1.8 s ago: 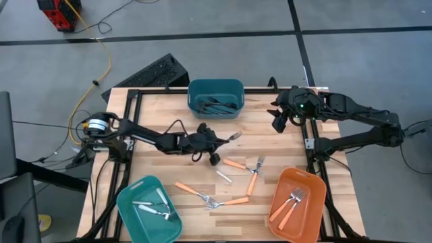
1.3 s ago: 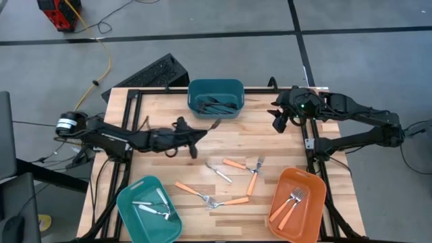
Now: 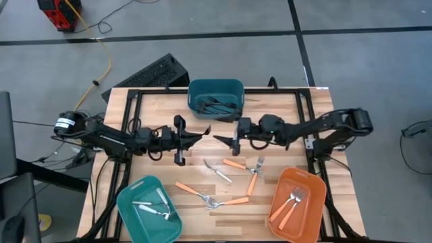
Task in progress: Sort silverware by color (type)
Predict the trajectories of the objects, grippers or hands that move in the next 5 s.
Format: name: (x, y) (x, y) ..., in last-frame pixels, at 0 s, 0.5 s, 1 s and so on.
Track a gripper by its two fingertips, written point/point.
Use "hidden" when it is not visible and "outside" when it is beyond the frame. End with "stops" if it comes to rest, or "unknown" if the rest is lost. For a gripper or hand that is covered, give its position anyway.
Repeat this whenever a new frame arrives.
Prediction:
black fork: (206, 133) (207, 134) (208, 134) (208, 134) (208, 134) (208, 133) (209, 132) (213, 120) (217, 107) (216, 104) (212, 107)
robot's left gripper: (202, 136)/(202, 136) (204, 137)/(204, 137) (205, 138)/(205, 138) (205, 138)/(205, 138) (205, 138)/(205, 138) (207, 137)/(207, 141) (204, 130)/(206, 140) (196, 124)/(199, 134) stops
robot's right gripper: (214, 135)/(216, 119) (204, 140)/(204, 123) (204, 140)/(203, 125) (204, 139)/(204, 128) (204, 134)/(204, 134) (204, 134)/(204, 133) (206, 131)/(206, 130) (213, 122)/(214, 121) (222, 98)/(222, 97) (216, 93)/(217, 92) (215, 99)/(215, 98)

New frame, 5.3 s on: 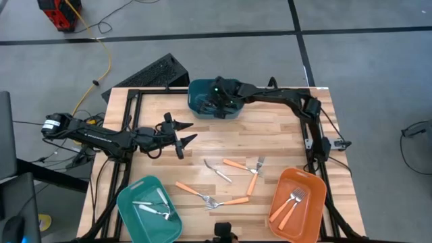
robot's left gripper: (194, 125)/(197, 134) (193, 125)/(197, 134) (193, 125)/(197, 134) (193, 125)/(197, 134) (193, 125)/(197, 134) (195, 143)/(196, 153) (198, 159)/(197, 170) (201, 174)/(199, 184) (196, 182)/(192, 192) (195, 186)/(191, 195) (192, 185)/(187, 194)
robot's right gripper: (213, 101)/(213, 100) (217, 105)/(217, 105) (217, 107)/(217, 106) (215, 108)/(215, 106) (214, 108)/(214, 102) (231, 96)/(231, 90) (271, 103)/(272, 96) (295, 119)/(296, 112) (288, 129)/(289, 121) (283, 135)/(284, 128) (283, 135)/(284, 128)

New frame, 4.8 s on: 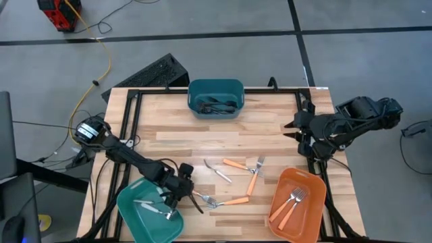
orange-handled fork: (196, 193) (196, 193) (196, 193) (196, 193) (196, 193) (196, 192) (195, 188) (195, 177) (196, 164) (198, 156) (202, 149)
robot's left gripper: (191, 185)/(187, 194) (191, 184)/(187, 193) (194, 179)/(189, 187) (194, 183)/(188, 191) (194, 186)/(189, 194) (193, 188)/(192, 189) (193, 182)/(193, 183) (191, 172)/(190, 173) (197, 163)/(197, 165) (200, 156)/(199, 157) (203, 150)/(202, 152)
robot's right gripper: (283, 135)/(284, 128) (283, 135)/(284, 128) (283, 135)/(284, 128) (284, 135)/(285, 128) (284, 135)/(285, 128) (284, 135)/(285, 128) (284, 135)/(285, 128) (282, 135)/(283, 128) (261, 138)/(262, 130) (254, 133)/(254, 125) (251, 126)/(252, 118)

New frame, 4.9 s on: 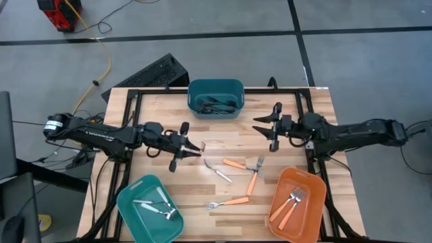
orange-handled fork: (200, 150) (207, 146) (208, 144) (209, 141) (210, 139) (212, 136) (215, 136) (215, 136) (215, 135) (215, 135) (221, 136)
robot's left gripper: (202, 152)/(201, 154) (208, 149)/(207, 151) (211, 144)/(210, 146) (211, 144)/(210, 146) (212, 141)/(211, 143) (212, 137)/(212, 139) (216, 138)/(216, 140) (216, 137)/(216, 139) (216, 138)/(216, 140) (216, 135)/(215, 144) (206, 133)/(206, 143)
robot's right gripper: (252, 126)/(253, 119) (241, 127)/(244, 116) (230, 129)/(232, 118) (216, 134)/(217, 122) (213, 138)/(214, 126) (213, 140)/(214, 127) (213, 140)/(214, 127) (213, 138)/(214, 129) (214, 135)/(214, 133) (214, 135)/(214, 133) (217, 136)/(217, 135)

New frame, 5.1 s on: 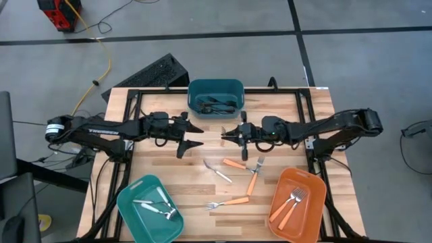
orange-handled fork: (223, 136) (242, 151) (261, 166) (281, 181) (284, 195) (294, 202) (290, 206) (291, 207) stops
robot's left gripper: (204, 133)/(204, 143) (195, 134)/(194, 145) (191, 135)/(188, 146) (191, 136)/(189, 147) (191, 135)/(189, 146) (190, 134)/(189, 145) stops
robot's right gripper: (221, 136)/(221, 135) (244, 154)/(244, 153) (263, 172)/(263, 171) (276, 184)/(276, 183) (281, 197)/(280, 195) (289, 203)/(289, 201) (292, 206)/(291, 204) (294, 206)/(293, 205) stops

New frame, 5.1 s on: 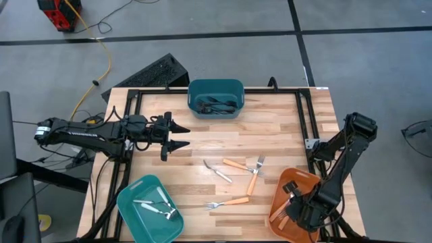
robot's right gripper: (293, 209)/(292, 208) (293, 209)/(292, 207) (293, 209)/(292, 207) (290, 209)/(289, 207) (288, 216)/(286, 214) (288, 215)/(284, 207) (291, 214)/(290, 204) (288, 205)/(289, 195) (263, 179)/(264, 169) (238, 168)/(240, 158) (225, 169)/(227, 160)

